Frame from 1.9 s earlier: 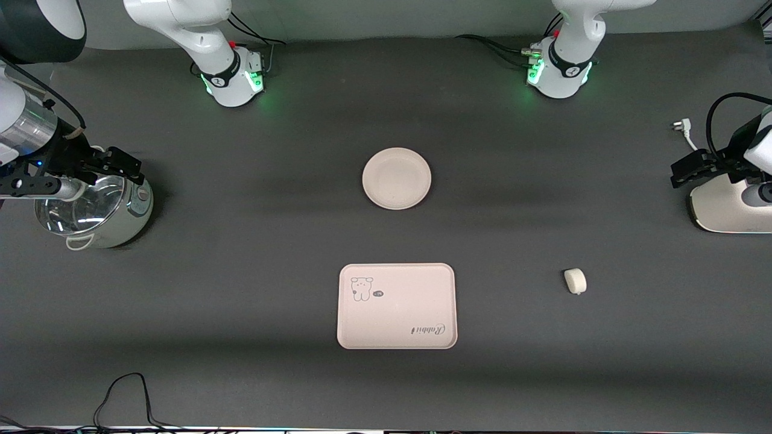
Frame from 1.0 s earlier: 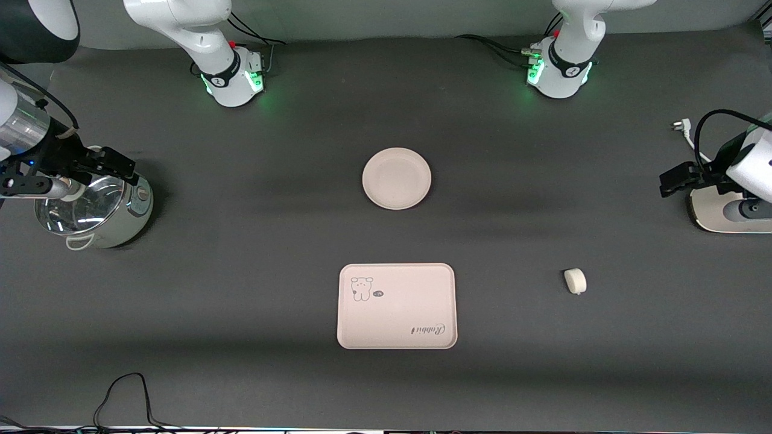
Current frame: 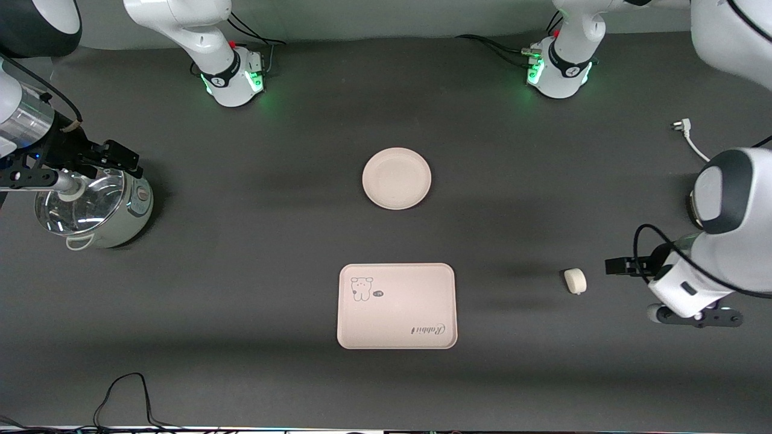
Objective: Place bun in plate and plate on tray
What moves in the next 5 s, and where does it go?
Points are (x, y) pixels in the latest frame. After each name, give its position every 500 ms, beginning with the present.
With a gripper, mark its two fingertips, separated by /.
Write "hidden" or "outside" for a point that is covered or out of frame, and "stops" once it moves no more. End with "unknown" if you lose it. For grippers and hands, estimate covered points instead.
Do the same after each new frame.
small white bun: (575, 281) (575, 281) (575, 281) (577, 282) (578, 284) (601, 252) hidden hidden hidden hidden hidden
robot's left gripper: (612, 268)/(657, 269) (578, 278)/(615, 279) (560, 279)/(592, 278) (559, 278)/(584, 278) (569, 278)/(573, 278) (600, 251)/(605, 251) (559, 179)/(568, 178) (430, 169)/(439, 168) (407, 183)/(416, 182) (403, 179)/(411, 177) (392, 178)/(401, 176)
robot's right gripper: (98, 175)/(140, 175) (108, 174)/(148, 174) (129, 172)/(167, 171) (141, 171)/(179, 169) (145, 171)/(182, 168) (138, 171)/(176, 168) (137, 172)/(176, 169) (141, 175)/(181, 170) (149, 176)/(189, 172) (164, 178)/(204, 174) (165, 177)/(204, 174)

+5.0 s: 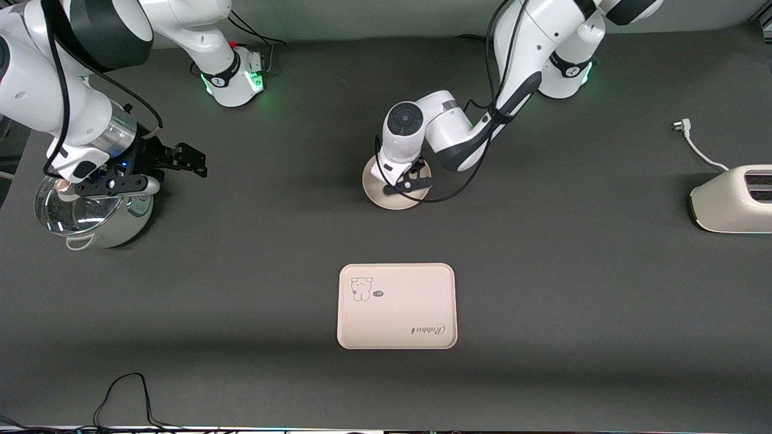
robot's left gripper: (392, 177)/(401, 175) (382, 181)/(410, 175) (399, 197)/(431, 187) (489, 229)/(528, 218) (587, 227)/(631, 218) (640, 196)/(687, 189) (642, 184)/(688, 178) (645, 187)/(693, 181) (656, 202)/(706, 196) (650, 204)/(700, 198) (649, 202)/(699, 195)
robot's right gripper: (165, 177)/(204, 174) (167, 177)/(206, 173) (169, 175)/(209, 170) (184, 174)/(223, 171) (242, 178)/(280, 172) (311, 170)/(344, 166) (330, 179)/(361, 177) (346, 183)/(374, 182) (351, 185)/(374, 184) (356, 184)/(372, 183) (365, 185)/(367, 184)

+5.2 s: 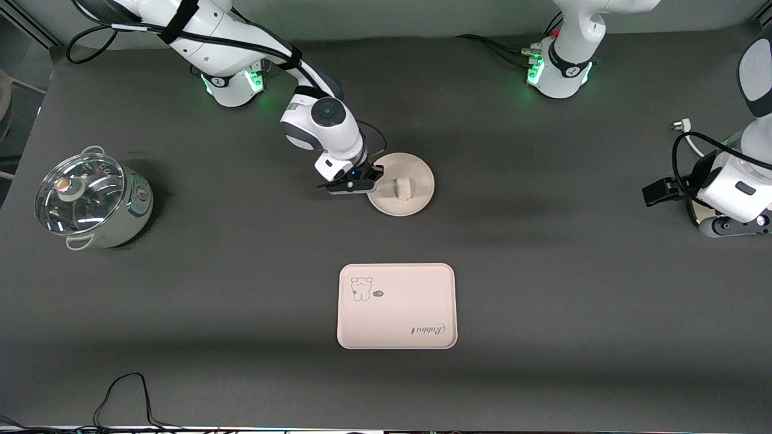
small white bun: (403, 188) (414, 201) (428, 213) (415, 259) (401, 297) (396, 311) stops
round cream plate: (399, 184) (410, 196) (425, 207) (411, 253) (398, 291) (394, 306) stops
robot's left gripper: (649, 202)/(699, 195) (647, 203)/(697, 196) (647, 203)/(697, 197) (647, 203)/(696, 197) (644, 203)/(694, 197) (642, 202)/(692, 197) (640, 201)/(689, 196) (637, 202)/(687, 197) (637, 202)/(686, 197) (636, 201)/(686, 197) (643, 179)/(694, 174)
robot's right gripper: (366, 186)/(368, 185) (372, 192)/(373, 192) (387, 199)/(389, 199) (370, 250)/(372, 250) (358, 285)/(359, 286) (356, 299)/(358, 299) (355, 299)/(368, 302) (330, 294)/(363, 297) (233, 259)/(277, 259) (120, 199)/(161, 204) (116, 176)/(156, 181)

